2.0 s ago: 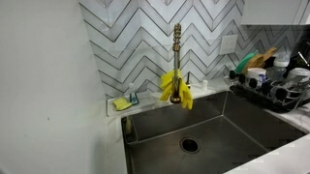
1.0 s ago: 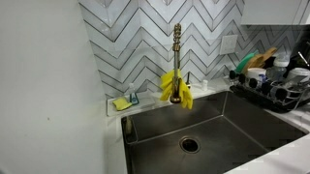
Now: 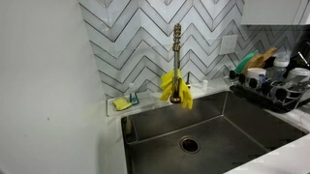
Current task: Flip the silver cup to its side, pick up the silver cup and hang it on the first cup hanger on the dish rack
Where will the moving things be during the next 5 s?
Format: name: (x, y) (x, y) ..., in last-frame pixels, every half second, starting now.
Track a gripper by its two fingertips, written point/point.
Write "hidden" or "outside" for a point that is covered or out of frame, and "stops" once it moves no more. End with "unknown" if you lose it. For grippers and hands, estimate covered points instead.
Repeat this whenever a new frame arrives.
gripper: outside outside outside outside outside outside outside/(306, 61) outside/(292, 59) outside/(290, 59) outside/(289, 59) (300, 60)/(279, 57)

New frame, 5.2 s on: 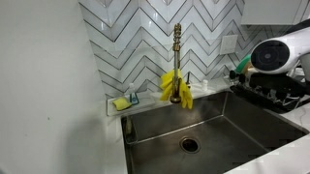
gripper: (297, 60)/(277, 58) (294, 64)/(275, 61) (289, 64)/(271, 61) (290, 65)/(272, 62) (289, 67)/(271, 63) (288, 67)/(270, 64) (288, 67)/(270, 64) (291, 62)/(272, 60) (302, 59)/(281, 58) (307, 65)/(285, 65) (306, 70)/(285, 67)

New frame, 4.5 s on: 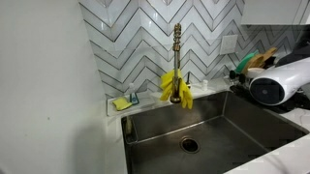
gripper: (307, 66)/(285, 65) (306, 70)/(285, 67) (306, 71)/(284, 68) (308, 71)/(286, 69) (308, 72)/(287, 69) (308, 72)/(287, 69) (295, 71)/(275, 68) (294, 77)/(274, 75) (292, 88)/(272, 85) (297, 90)/(269, 86) (299, 81)/(270, 76)

